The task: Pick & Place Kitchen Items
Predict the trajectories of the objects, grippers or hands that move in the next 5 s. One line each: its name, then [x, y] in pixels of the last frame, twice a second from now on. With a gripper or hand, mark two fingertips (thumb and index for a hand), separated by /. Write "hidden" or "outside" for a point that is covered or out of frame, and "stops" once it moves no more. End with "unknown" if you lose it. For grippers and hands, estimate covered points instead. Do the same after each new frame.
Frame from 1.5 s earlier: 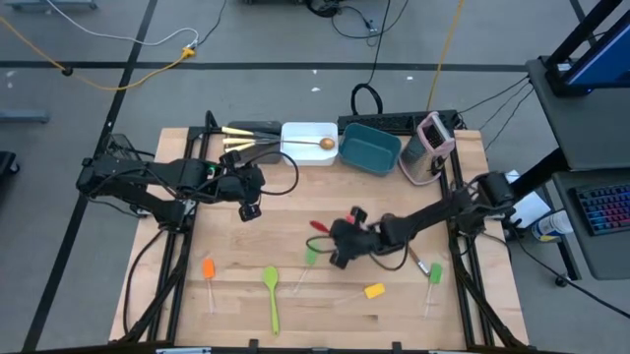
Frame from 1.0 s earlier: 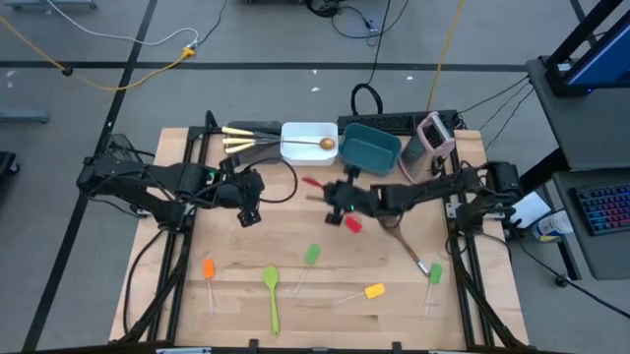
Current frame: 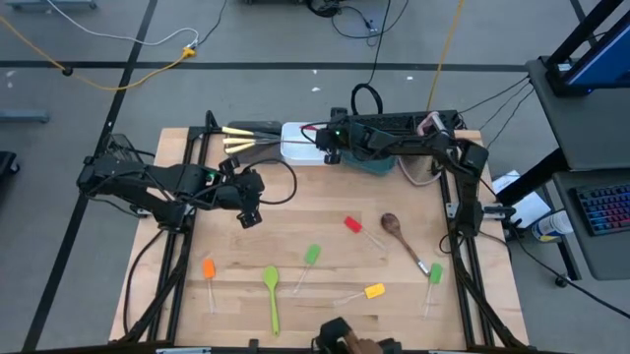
robot's left gripper: [258, 184]/[261, 193] [258, 184]/[261, 193] [258, 185]/[261, 193] [258, 185]/[261, 194] [258, 186]/[261, 195] [258, 186]/[261, 195] [258, 186]/[261, 195] [258, 186]/[261, 195] [257, 191]/[262, 199] [264, 229]/[270, 234] [272, 274]/[279, 278]
robot's right gripper: [322, 131]/[322, 130] [322, 138]/[322, 136] [315, 142]/[316, 136] [324, 136]/[325, 129] [346, 129]/[349, 123] [351, 135]/[355, 130] [340, 136]/[343, 130] [342, 141]/[345, 135] [345, 162]/[348, 156] [330, 206]/[331, 199] [321, 215]/[322, 208]

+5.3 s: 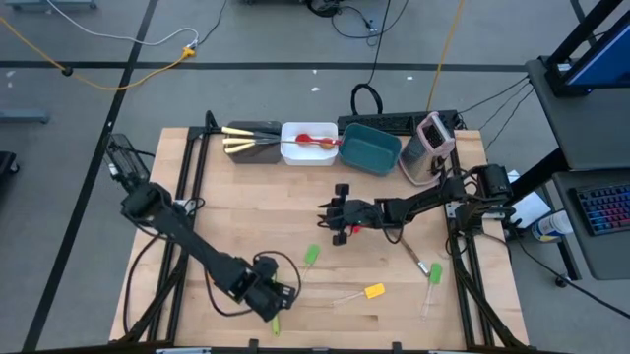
lime green spoon: [273, 297] [273, 297] [274, 298] [272, 300] [265, 276] [255, 237] [260, 198] [274, 157] [283, 153] [291, 149] hidden
robot's left gripper: [274, 292]/[282, 294] [270, 296]/[278, 298] [266, 295]/[274, 298] [266, 295]/[270, 296] [263, 278]/[263, 278] [253, 238]/[253, 238] [264, 198]/[265, 198] [272, 153]/[273, 154] [292, 148]/[293, 149] stops
robot's right gripper: [318, 213]/[318, 206] [315, 212]/[316, 204] [315, 212]/[316, 204] [315, 212]/[316, 205] [319, 215]/[319, 208] [326, 220]/[327, 213] [332, 229]/[333, 222] [332, 228]/[333, 221] [331, 224]/[333, 217] [331, 216]/[332, 209] [331, 213]/[332, 206]

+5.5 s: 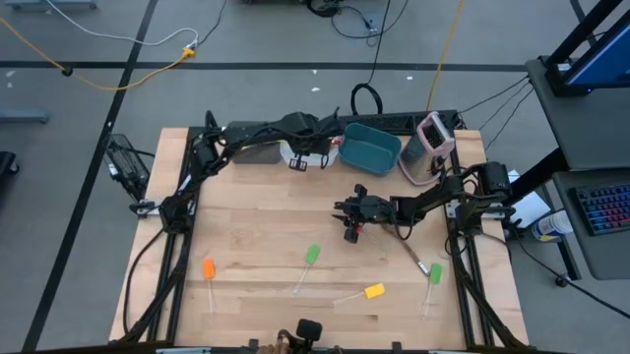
robot's left gripper: [302, 146]/[302, 147] [304, 142]/[304, 144] [304, 138]/[303, 147] [311, 144]/[310, 152] [314, 169]/[317, 178] [294, 193]/[298, 202] [276, 192]/[281, 201] [269, 194]/[274, 202] stops
robot's right gripper: [332, 214]/[334, 208] [336, 215]/[338, 209] [336, 215]/[338, 209] [334, 214]/[335, 207] [333, 214]/[335, 207] [332, 216]/[335, 205] [332, 217]/[335, 208] [348, 227]/[350, 217] [393, 241]/[398, 233] [405, 247]/[411, 239] [402, 250]/[407, 242]

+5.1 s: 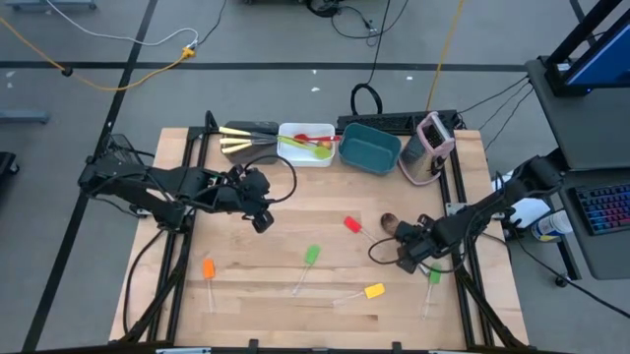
dark wooden spoon: [403, 241] [395, 239] [381, 234] [353, 203] [328, 160] [315, 130] [320, 129] [321, 134] [319, 136] stops
robot's right gripper: [402, 250]/[407, 242] [404, 247]/[405, 245] [385, 240]/[386, 238] [350, 202]/[351, 200] [313, 158]/[313, 155] [315, 132]/[315, 130] [321, 132]/[322, 130] [316, 134]/[318, 129] [315, 139]/[318, 130] [312, 156]/[314, 147] [316, 193]/[317, 183]

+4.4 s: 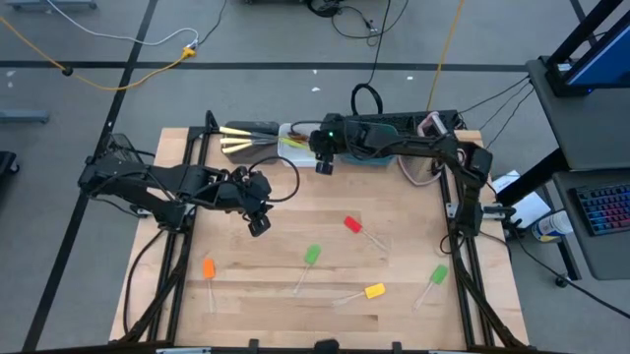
robot's left gripper: [270, 197]/[273, 205] [267, 197]/[270, 206] [266, 211]/[269, 219] [265, 215]/[268, 224] [266, 214]/[268, 223] stops
robot's right gripper: [312, 149]/[314, 139] [316, 183]/[317, 173] [319, 222]/[318, 212] [339, 227]/[343, 218] [355, 224]/[360, 216] [353, 223]/[359, 214] [352, 223]/[358, 214] [353, 219]/[355, 217] [342, 195]/[343, 194] [346, 149]/[347, 147] [354, 140]/[354, 139]

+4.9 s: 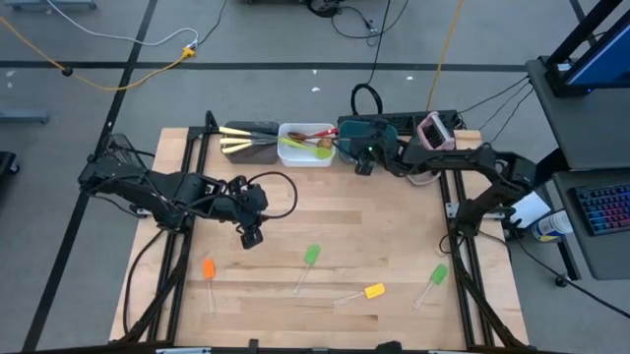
hand on the right: outside [390, 352]/[396, 343] [389, 346]/[395, 335] [388, 342]/[395, 328] outside outside outside outside outside outside outside
robot's left gripper: [266, 209]/[269, 218] [266, 209]/[269, 218] [266, 209]/[269, 218] [266, 209]/[269, 218] [266, 209]/[269, 218] [266, 210]/[269, 219] [263, 225]/[266, 233] [258, 237]/[263, 243] [232, 250]/[240, 254] [214, 263]/[223, 266] [201, 267]/[210, 270]
robot's right gripper: [358, 139]/[358, 138] [353, 144]/[353, 143] [356, 135]/[357, 133] [354, 140]/[355, 134] [354, 141]/[357, 133] [350, 163]/[354, 154] [346, 199]/[349, 189] [348, 216]/[349, 206] stops

